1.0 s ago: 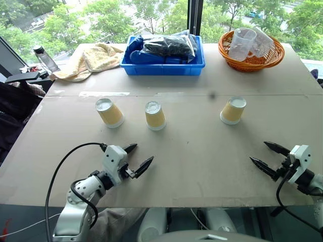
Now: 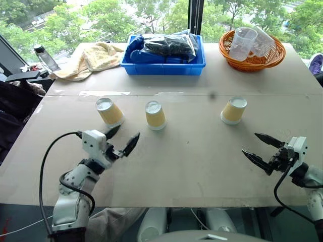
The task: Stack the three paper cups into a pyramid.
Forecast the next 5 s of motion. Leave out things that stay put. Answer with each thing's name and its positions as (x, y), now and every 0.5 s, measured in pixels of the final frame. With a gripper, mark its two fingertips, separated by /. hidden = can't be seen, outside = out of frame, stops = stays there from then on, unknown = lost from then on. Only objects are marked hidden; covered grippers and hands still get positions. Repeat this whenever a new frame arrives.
yellow paper cup: (110, 113) (110, 112) (110, 111) (123, 118) (156, 136) (181, 141) (184, 144) (187, 147) stops
yellow paper cup: (156, 115) (156, 115) (156, 115) (156, 115) (156, 115) (156, 115) (157, 114) (158, 114) (159, 111) stops
left gripper: (121, 125)/(140, 133) (105, 110)/(126, 116) (101, 106)/(121, 110) (114, 111)/(132, 118) (149, 128)/(163, 141) (168, 129)/(181, 143) (153, 119)/(168, 131) (137, 108)/(155, 118) (140, 102)/(159, 113) (150, 99)/(167, 111) (157, 101)/(170, 109)
right gripper: (254, 133)/(242, 150) (246, 125)/(236, 145) (244, 118)/(235, 140) (243, 117)/(236, 142) (241, 122)/(235, 148) (241, 126)/(234, 153) (242, 124)/(235, 151) (243, 123)/(236, 150) (244, 121)/(236, 147) (244, 120)/(236, 146) (244, 119)/(236, 145)

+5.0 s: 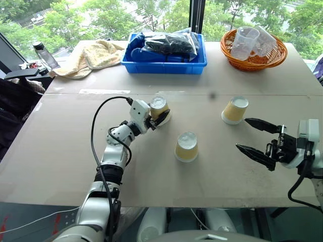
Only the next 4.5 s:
yellow paper cup: (160, 110) (161, 132) (165, 146) (164, 148) stops
yellow paper cup: (234, 111) (234, 111) (234, 111) (234, 111) (234, 111) (233, 111) (223, 111) (188, 119) (172, 137) (173, 134)
left gripper: (157, 101)/(170, 109) (158, 120)/(171, 134) (164, 133)/(176, 151) (162, 129)/(173, 155) (154, 112)/(162, 141) (143, 104)/(150, 131) (132, 111)/(137, 138) (119, 119)/(122, 147) (121, 122)/(121, 153) (123, 124)/(122, 154)
right gripper: (244, 119)/(236, 145) (242, 123)/(234, 150) (240, 130)/(235, 159) (246, 123)/(236, 146) (250, 104)/(232, 114) (241, 99)/(224, 107) (230, 100)/(216, 109) (193, 103)/(181, 124) (173, 119)/(166, 144) (172, 116)/(166, 143)

